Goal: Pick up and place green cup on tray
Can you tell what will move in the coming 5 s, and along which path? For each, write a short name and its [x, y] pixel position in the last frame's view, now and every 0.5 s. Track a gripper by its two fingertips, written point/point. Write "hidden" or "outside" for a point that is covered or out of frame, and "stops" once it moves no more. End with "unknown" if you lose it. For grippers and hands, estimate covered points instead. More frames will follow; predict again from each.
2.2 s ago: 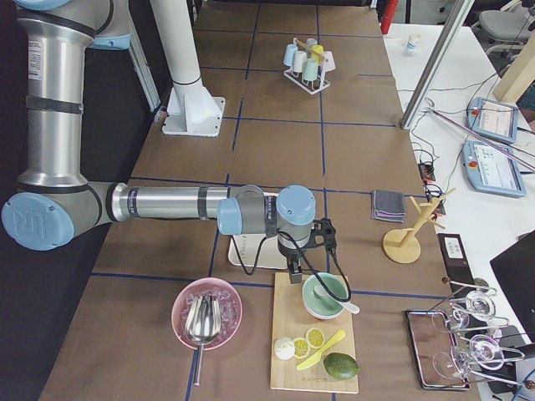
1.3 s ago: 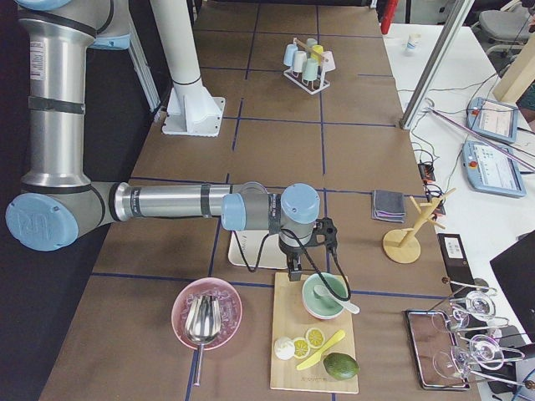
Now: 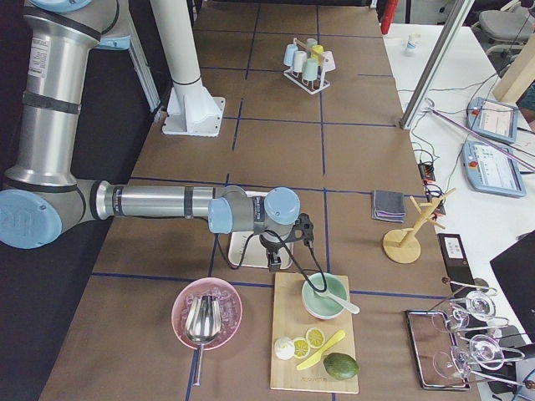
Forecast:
cream rectangular tray: [262, 229] [262, 229] [262, 229] [262, 229] [262, 229] [262, 229] [261, 229] [260, 227] [272, 199] [283, 171] [283, 137]
robot's right gripper: [267, 238]/[271, 265] [261, 243]/[263, 269] [261, 248]/[260, 272] [259, 251]/[258, 272] [263, 251]/[262, 270] [263, 253]/[262, 271] [262, 256]/[261, 270] [260, 264]/[260, 267] [268, 246]/[268, 247] [286, 200]/[286, 201] [285, 155]/[285, 156]

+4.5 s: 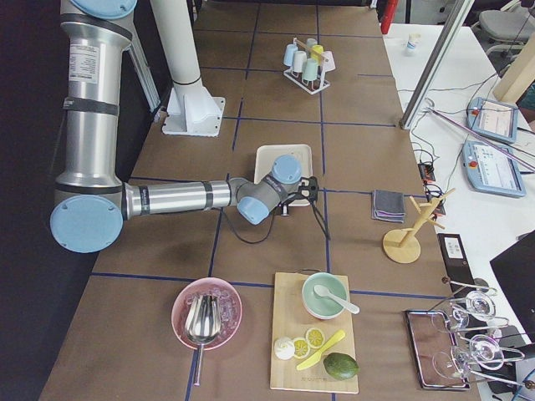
cream rectangular tray: [283, 175] [283, 141] [282, 117] [278, 115] [276, 117] stops
robot's left gripper: outside outside outside outside outside outside [308, 2]/[296, 8] [314, 17]/[299, 25] [306, 39]/[290, 50] [304, 53]/[289, 57] [305, 61]/[293, 58]
robot's right gripper: [284, 204]/[284, 205] [286, 158]/[285, 159] [280, 138]/[280, 139] [275, 136]/[275, 137] [273, 138]/[273, 139] [277, 132]/[275, 142] [285, 130]/[281, 147] [287, 139]/[282, 157] [293, 162]/[291, 182] [301, 194]/[299, 217] [301, 213]/[298, 237]

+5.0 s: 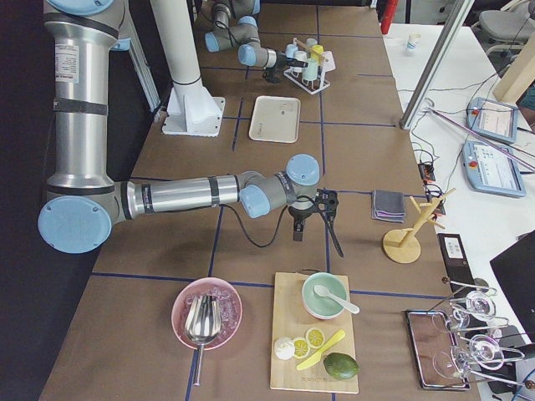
light green cup: [310, 69] [310, 69] [311, 69] [312, 68] [313, 68] [312, 68] [312, 68] [312, 68] [312, 67] [315, 59] [313, 47]
robot's left gripper: [305, 61]/[293, 58] [308, 68]/[297, 62] [311, 71]/[300, 63] [314, 70]/[303, 62] [317, 69]/[307, 62] [318, 68]/[308, 61] [318, 68]/[308, 61] [318, 68]/[308, 61] [319, 67]/[310, 61] [321, 60]/[313, 56] [321, 45]/[313, 43]
robot's right gripper: [301, 213]/[298, 237] [302, 219]/[301, 243] [304, 220]/[302, 243] [305, 219]/[303, 243] [307, 215]/[306, 239] [309, 214]/[308, 238] [310, 214]/[308, 238] [310, 214]/[308, 237] stops

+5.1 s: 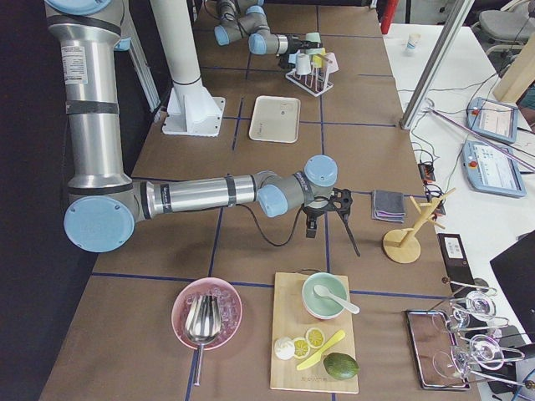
light green cup: [313, 43] [308, 53] [304, 63] [298, 74] [291, 84] [284, 94] [283, 101] [282, 105] [282, 109] stops
robot's left gripper: [320, 41]/[312, 41] [316, 42]/[307, 51] [310, 59]/[302, 70] [304, 77]/[297, 84] [298, 86]/[291, 92] [291, 93]/[283, 101] [290, 99]/[281, 108] [289, 101]/[280, 110] [288, 101]/[279, 111] [288, 100]/[277, 111] [289, 94]/[276, 106]

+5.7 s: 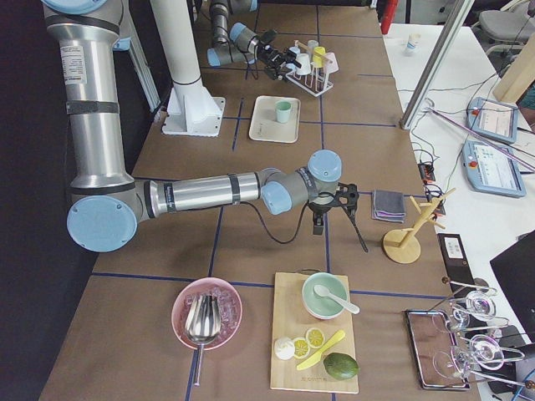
robot's left gripper: [299, 66]/[286, 79] [317, 41]/[307, 56] [341, 22]/[334, 38] [341, 7]/[335, 20] outside/[324, 2] outside outside outside outside outside outside
robot's right gripper: [318, 206]/[317, 230] [319, 206]/[318, 230] [319, 206]/[318, 231] [319, 207]/[319, 232] [319, 220]/[320, 246] [306, 239]/[308, 267] [303, 245]/[303, 273] stops

